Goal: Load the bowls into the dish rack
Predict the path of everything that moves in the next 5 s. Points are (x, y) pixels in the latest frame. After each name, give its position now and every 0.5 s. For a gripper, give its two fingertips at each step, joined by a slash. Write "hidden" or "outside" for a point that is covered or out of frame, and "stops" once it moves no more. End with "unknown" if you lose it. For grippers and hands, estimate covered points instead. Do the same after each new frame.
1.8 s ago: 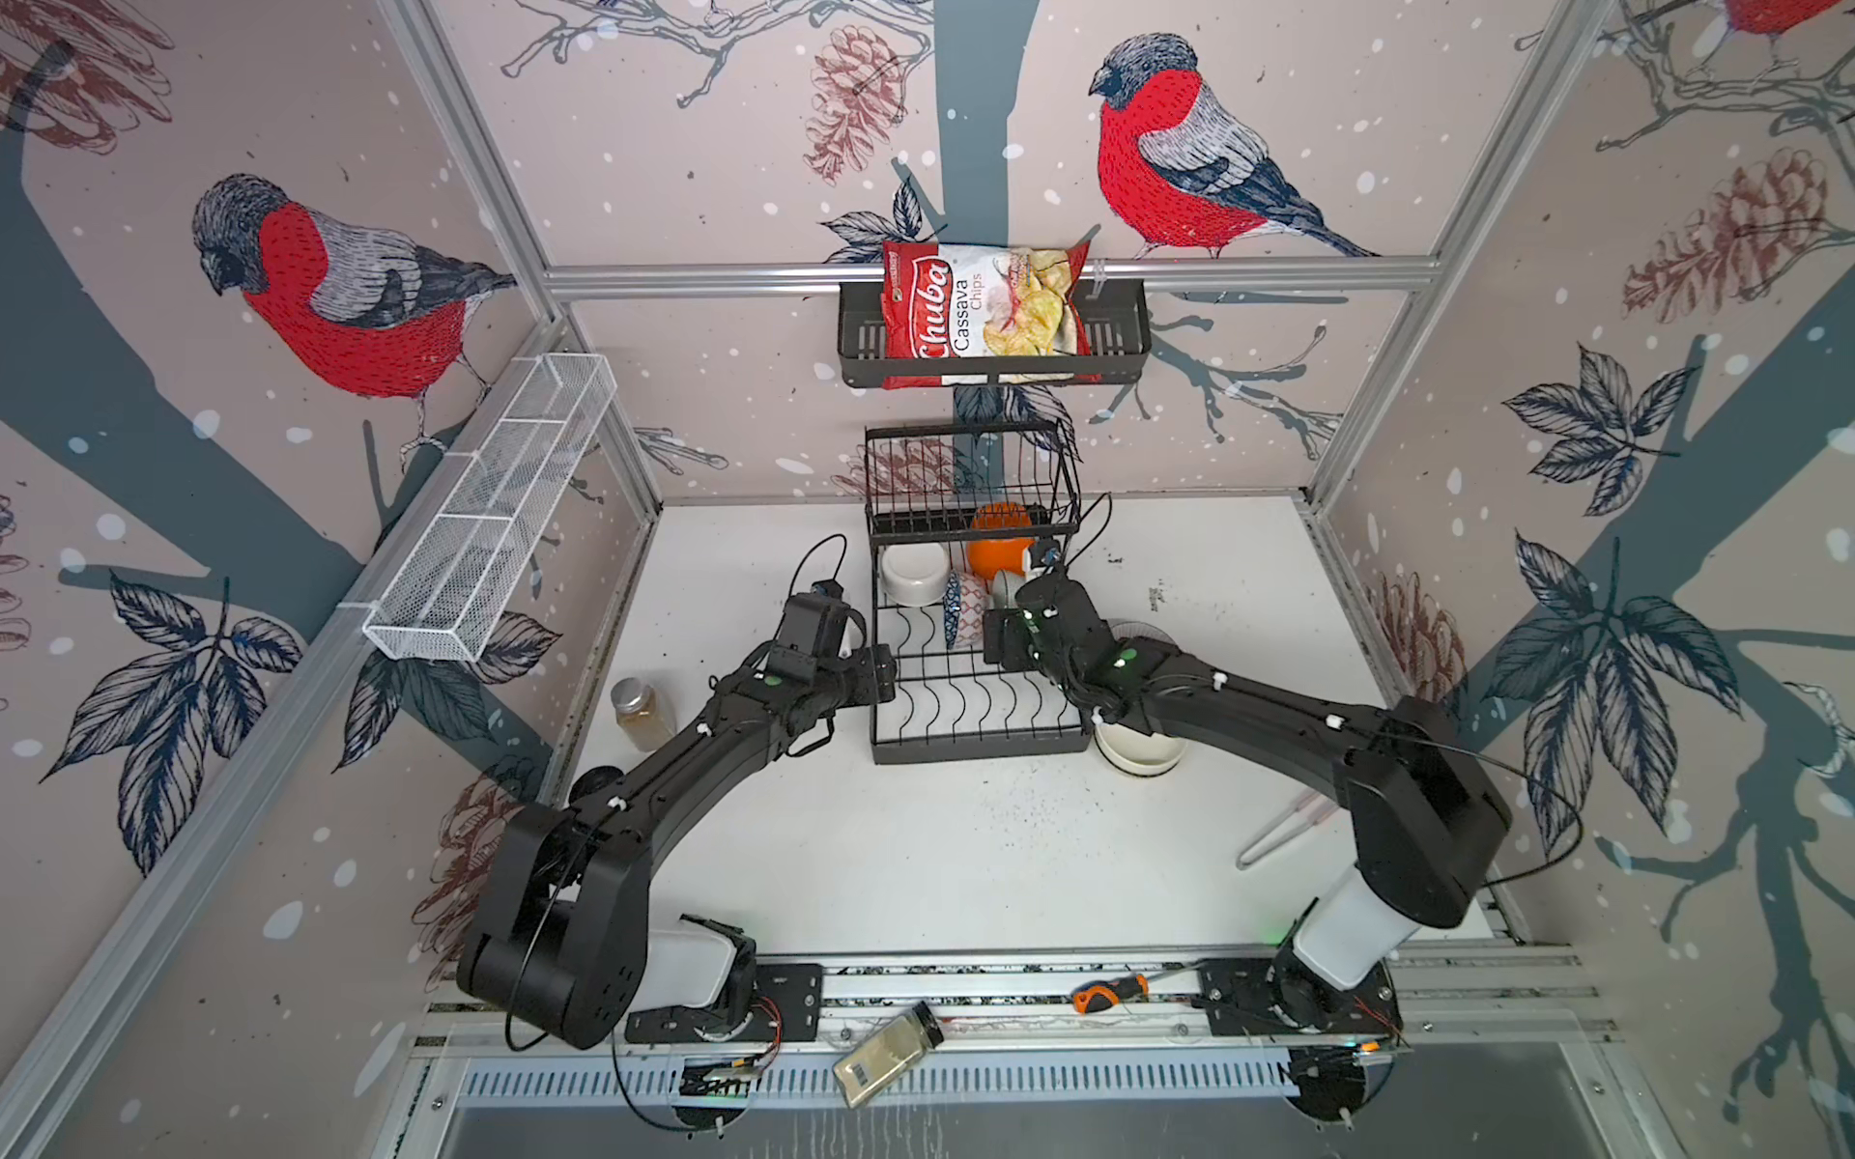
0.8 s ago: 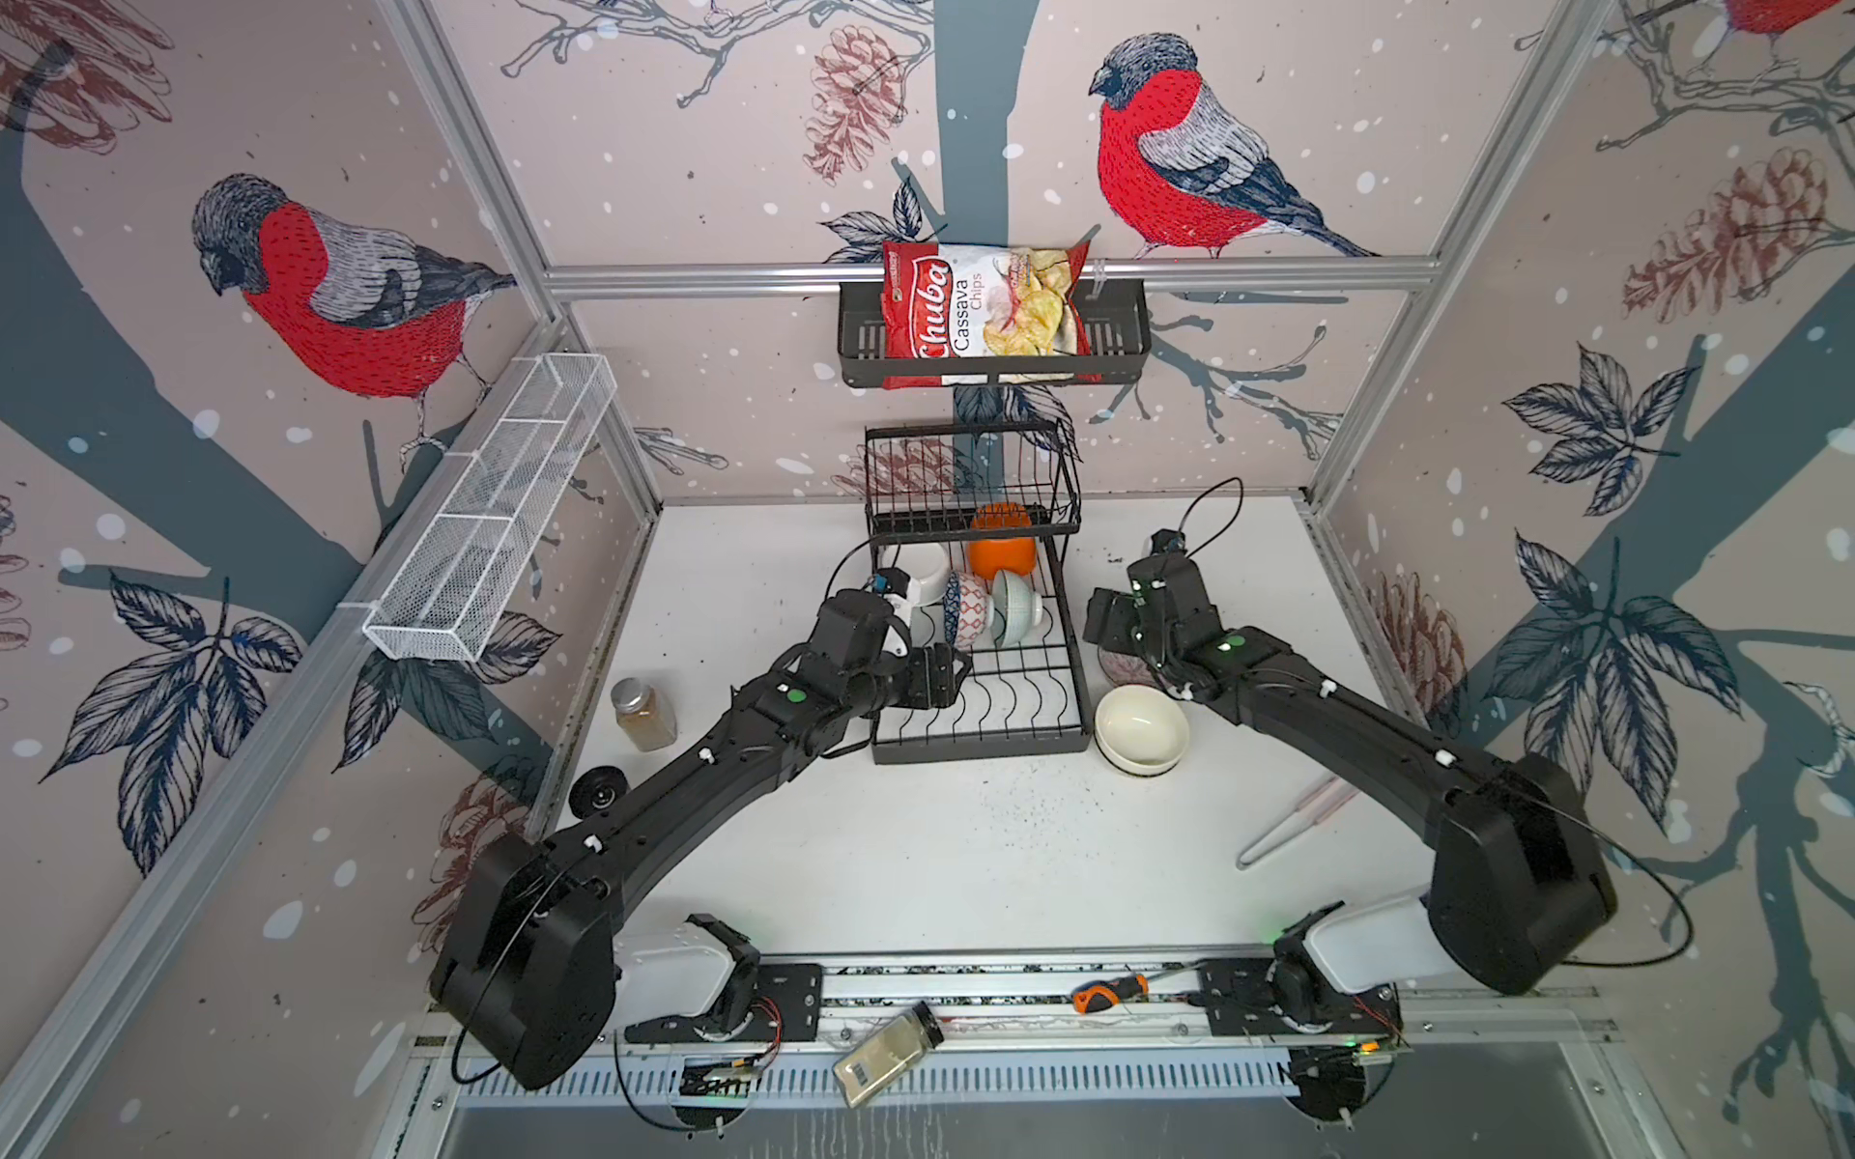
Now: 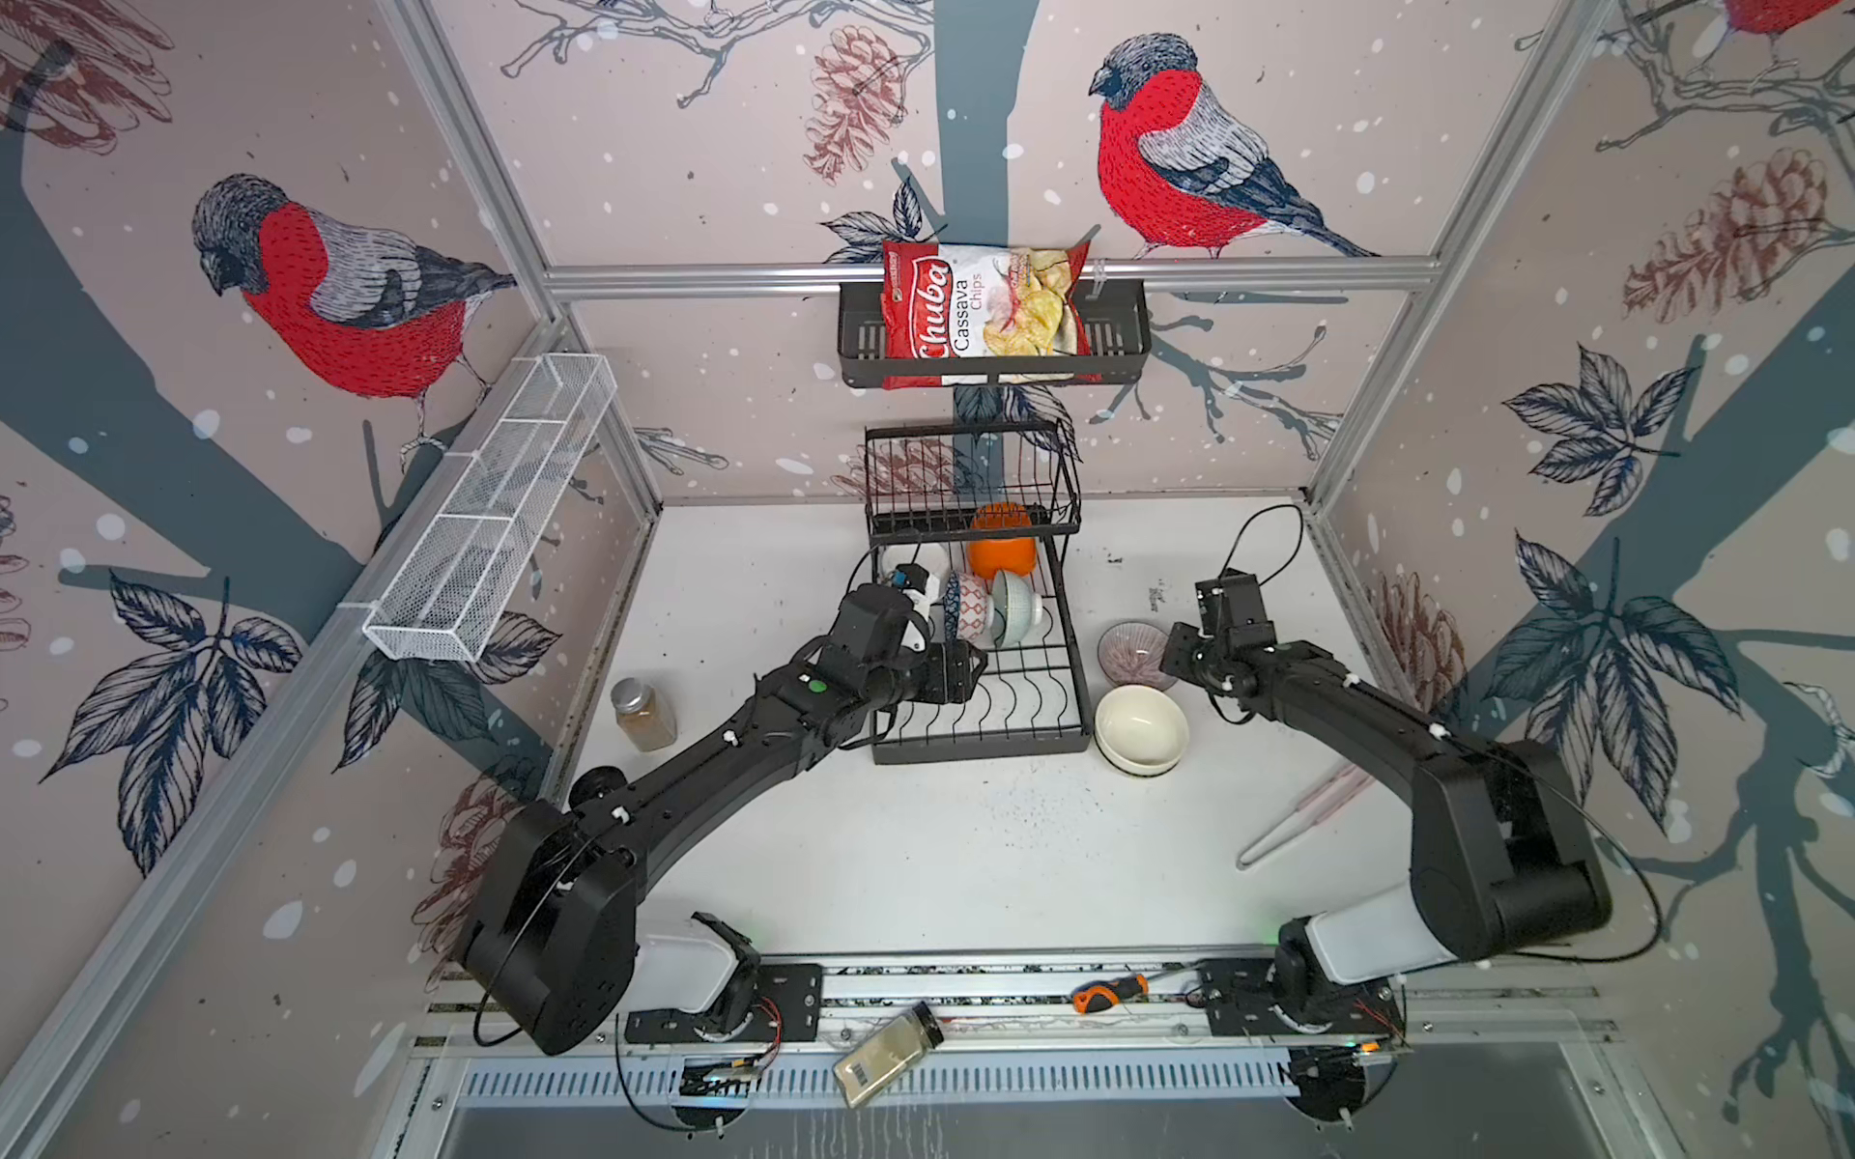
pink striped bowl: (1136, 652) (1136, 652) (1141, 646) (1137, 632) (1117, 611) (1088, 598) (1021, 620) (972, 637) (954, 643) stops
robot's left gripper: (936, 656)/(985, 660) (934, 657)/(984, 661) (933, 657)/(983, 660) (930, 659)/(980, 661) (931, 661)/(980, 664) (933, 653)/(980, 656) (921, 652)/(966, 653) (918, 653)/(951, 652) (913, 655)/(936, 653) (910, 659)/(924, 658) (908, 656)/(913, 655)
robot's right gripper: (1168, 649)/(1204, 661) (1167, 660)/(1188, 668) (1174, 661)/(1180, 663) (1184, 637)/(1190, 640) (1181, 607)/(1187, 609) (1124, 597)/(1130, 597) (1054, 616)/(1060, 616) (1007, 627)/(1013, 626) (987, 632)/(993, 631) stops

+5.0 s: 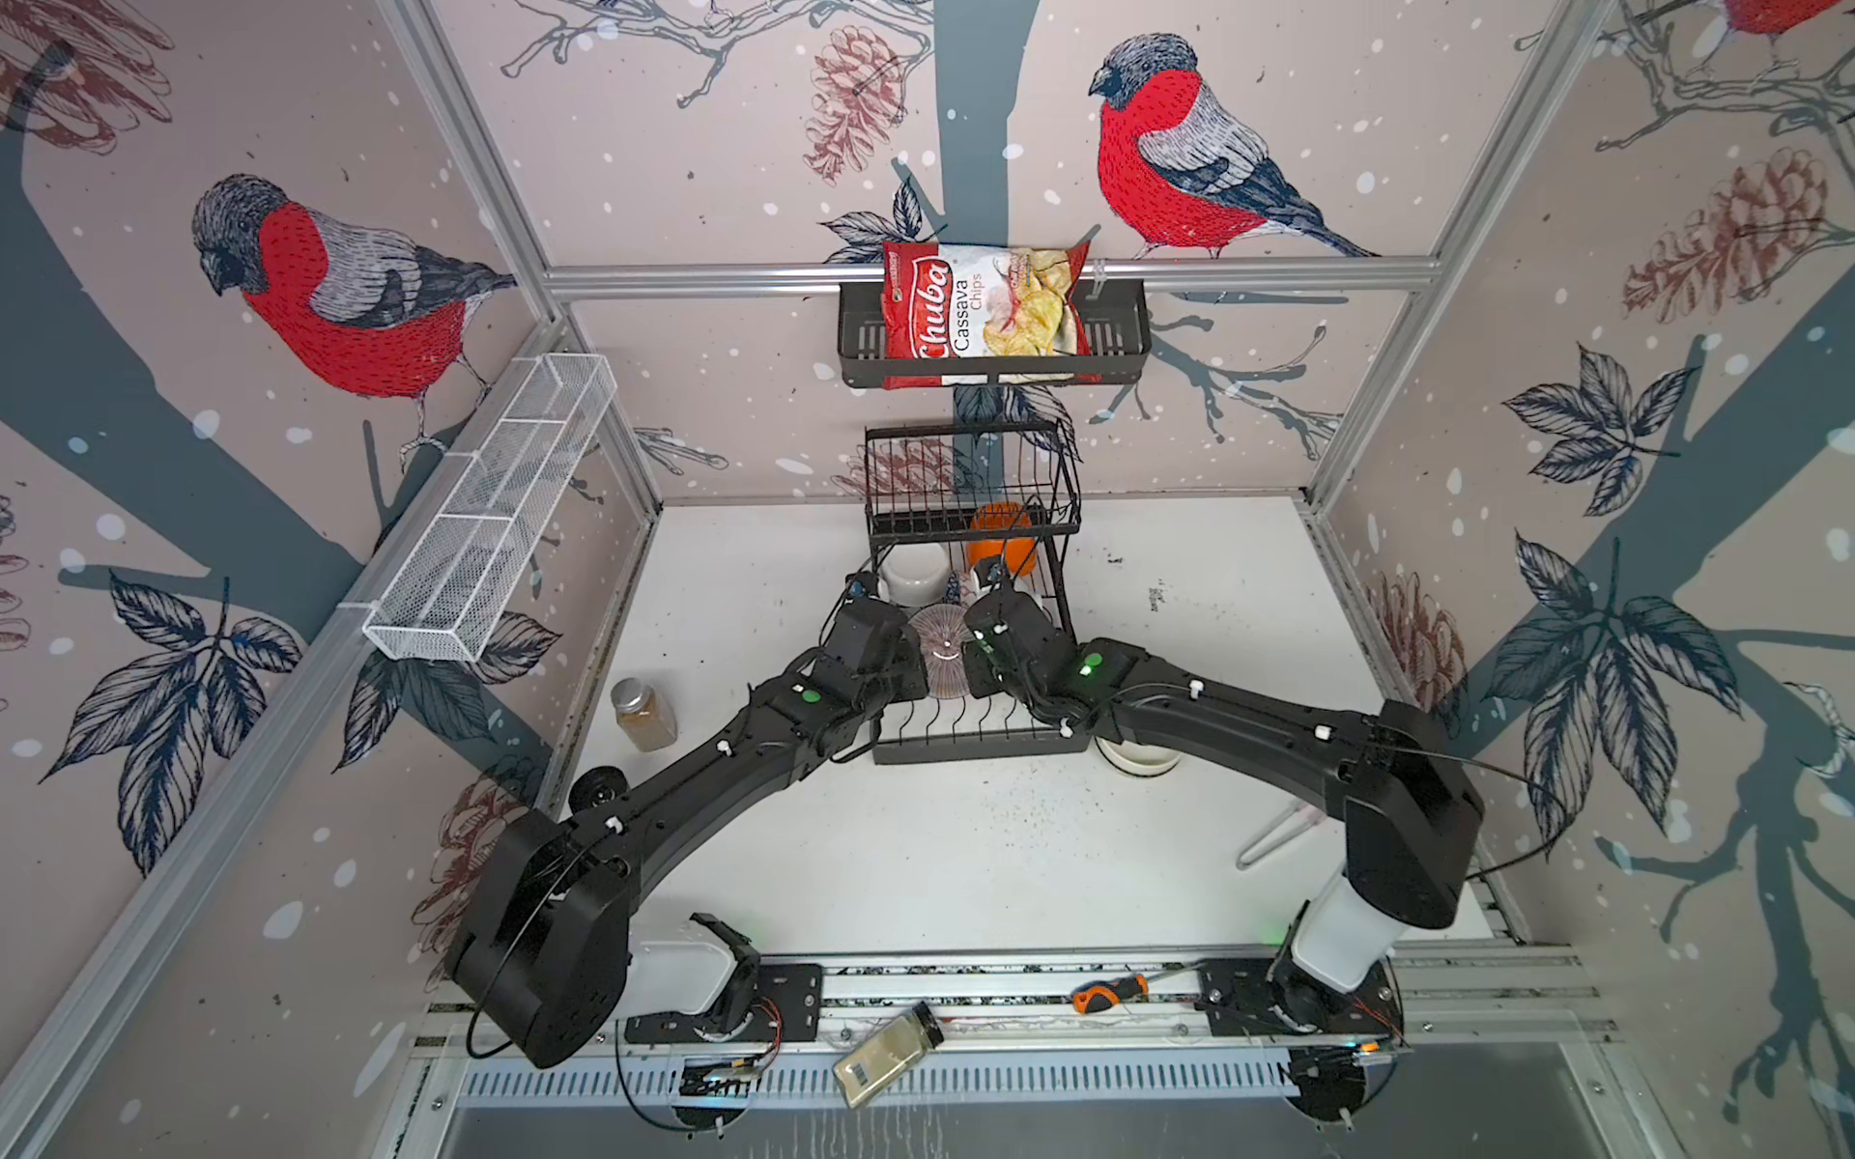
pink striped bowl: (945, 649) (945, 652) (945, 664) (950, 657) (955, 650) (959, 643) (959, 643) (959, 641) (961, 640) (962, 640) (989, 633)
robot's left gripper: (908, 656)/(913, 655) (911, 659)/(915, 658) (909, 669)/(913, 668) (926, 662)/(930, 662) (939, 646)/(942, 646) (944, 635)/(946, 636) (949, 636)/(951, 636) (948, 632)/(950, 633) (945, 631)/(953, 633) stops
robot's right gripper: (979, 638)/(985, 637) (978, 638)/(987, 635) (964, 636)/(992, 626) (980, 642)/(1019, 624) (989, 660)/(1030, 631) (981, 666)/(1015, 633) (974, 660)/(999, 631) (972, 655)/(993, 633) (971, 657)/(992, 635) (979, 646)/(1004, 630) (997, 637)/(1029, 627)

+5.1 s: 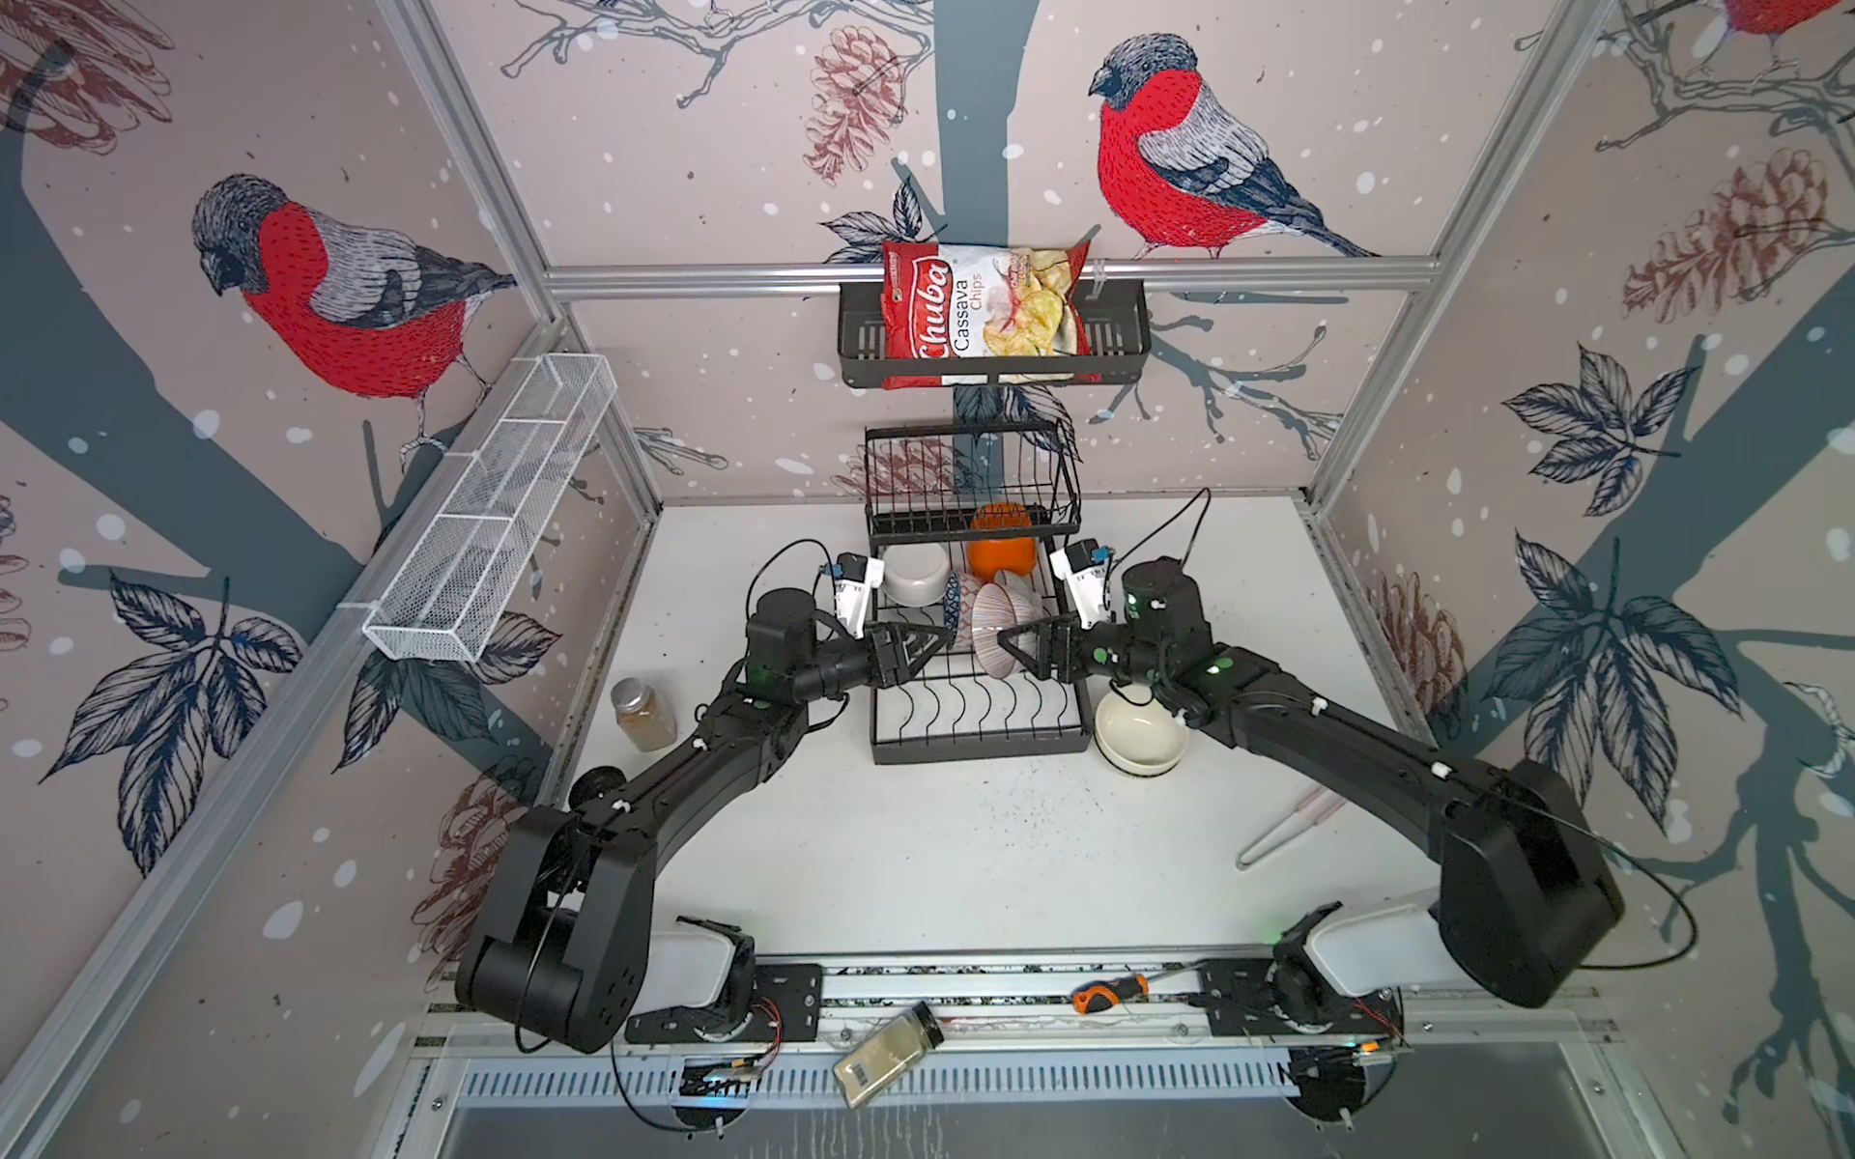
pink striped bowl: (994, 632) (1032, 655) (1035, 675) stops
robot's left gripper: (928, 633)/(947, 634) (907, 632)/(930, 631) (896, 633)/(921, 630) (893, 637)/(918, 635) (890, 640)/(916, 638) (888, 642)/(915, 639) (888, 642)/(914, 640) (888, 642)/(914, 640) (888, 642)/(914, 640) (890, 645)/(917, 643) (912, 646)/(944, 646)
robot's right gripper: (1001, 637)/(1033, 627) (1018, 667)/(1060, 655) (1017, 692)/(1061, 675) (1009, 694)/(1053, 675) (999, 698)/(1043, 680) (998, 697)/(1043, 682) (1001, 697)/(1046, 682) (1003, 702)/(1053, 685) (1003, 685)/(1064, 667) (1041, 652)/(1104, 644) (1119, 657)/(1178, 661)

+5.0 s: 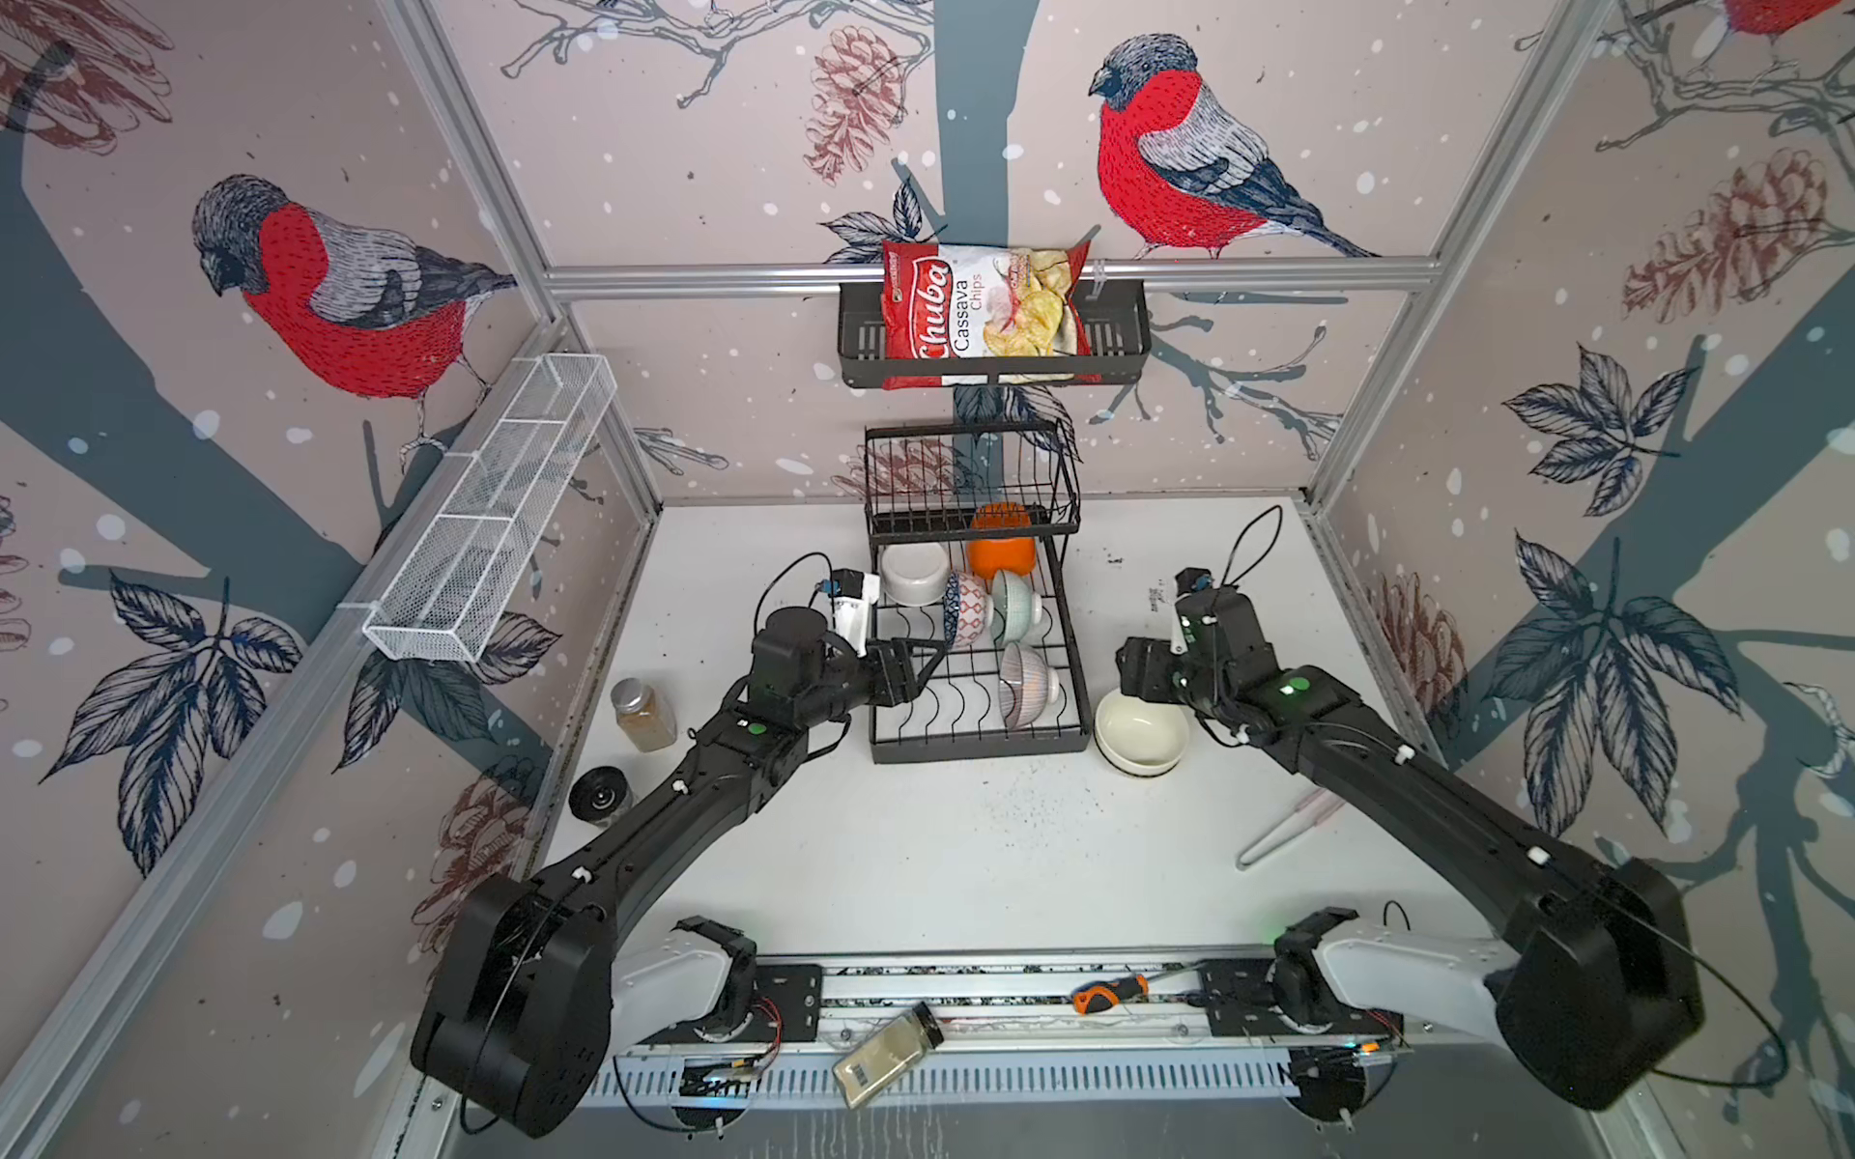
cream bowl: (1139, 727) (1139, 727) (1139, 727) (1138, 723) (1136, 710) (1140, 675) (1120, 641) (1055, 628) (1001, 623) (963, 630) (947, 639)
robot's left gripper: (912, 646)/(944, 646) (928, 644)/(961, 644) (927, 647)/(961, 646) (927, 652)/(961, 650) (927, 653)/(961, 651) (926, 655)/(962, 653) (932, 651)/(968, 651) (952, 636)/(989, 639) (938, 631)/(979, 631) (916, 638)/(950, 637) (906, 644)/(922, 642)
robot's right gripper: (1119, 656)/(1178, 661) (1153, 702)/(1197, 709) (1160, 719)/(1189, 724) (1168, 725)/(1181, 727) (1174, 718)/(1179, 720) (1181, 693)/(1186, 694) (1158, 646)/(1164, 647) (1087, 621)/(1092, 621) (1039, 618)/(1044, 617) (999, 619)/(1004, 618) (982, 626)/(987, 624)

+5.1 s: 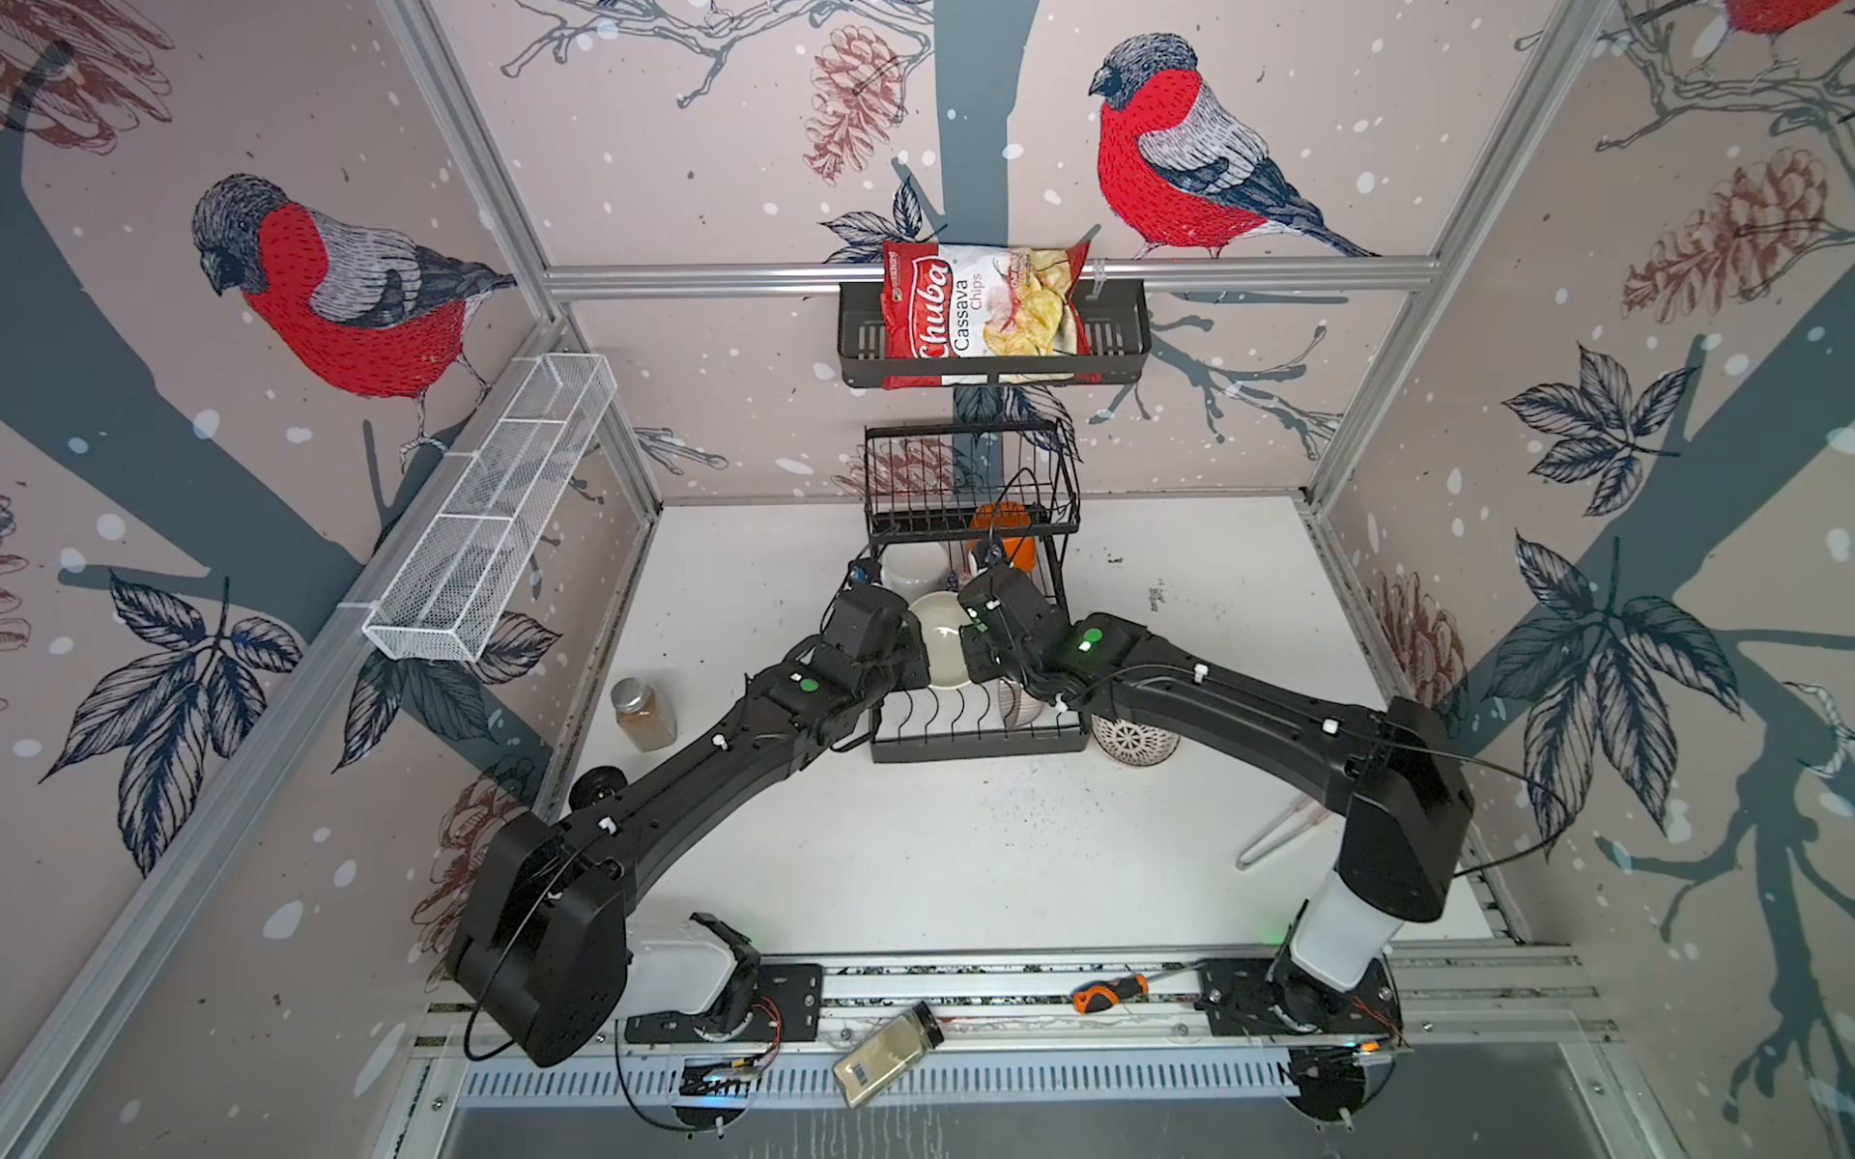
robot's left gripper: (905, 644)/(918, 642) (900, 648)/(907, 646) (898, 655)/(904, 653) (906, 652)/(911, 651) (918, 649)/(922, 648) (935, 634)/(939, 634) (940, 630)/(943, 629) (937, 626)/(940, 626) (933, 628)/(953, 627) (898, 630)/(932, 624) (848, 639)/(889, 626)
robot's right gripper: (981, 626)/(986, 625) (976, 633)/(981, 631) (967, 636)/(978, 633) (970, 627)/(1002, 620) (973, 636)/(1017, 620) (962, 653)/(1002, 629) (951, 657)/(984, 631) (952, 649)/(978, 632) (953, 646)/(981, 630) (961, 636)/(999, 623) (935, 645)/(982, 631)

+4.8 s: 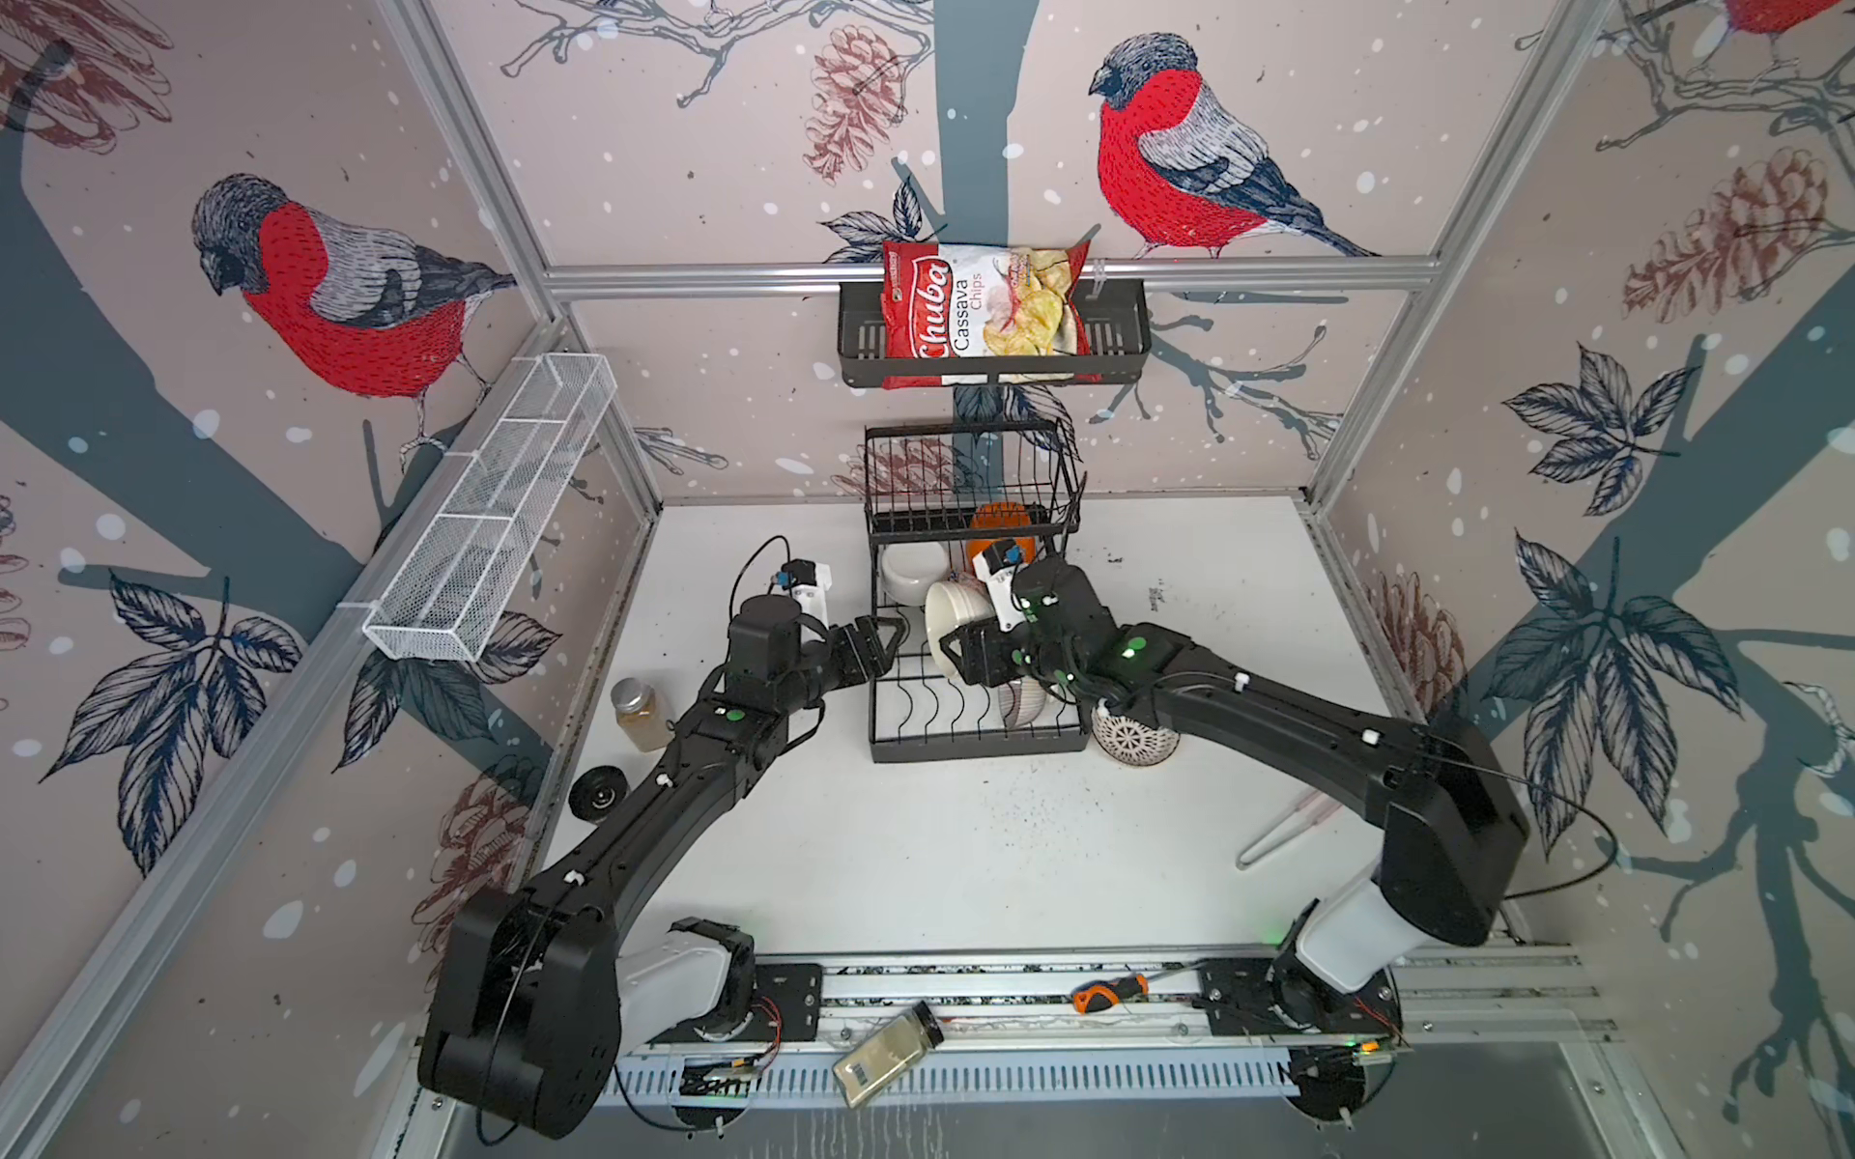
cream bowl: (956, 629) (939, 623) (922, 617) stops
robot's left gripper: (862, 635)/(902, 624) (838, 643)/(880, 630) (825, 648)/(868, 633) (818, 653)/(862, 638) stops
robot's right gripper: (944, 642)/(988, 628) (922, 637)/(970, 625) (906, 630)/(953, 618) (894, 635)/(941, 623) (895, 636)/(942, 623) (896, 631)/(942, 619) (896, 624)/(941, 617) (891, 628)/(940, 620) (879, 635)/(932, 626) (882, 627)/(936, 618) (892, 614)/(949, 606)

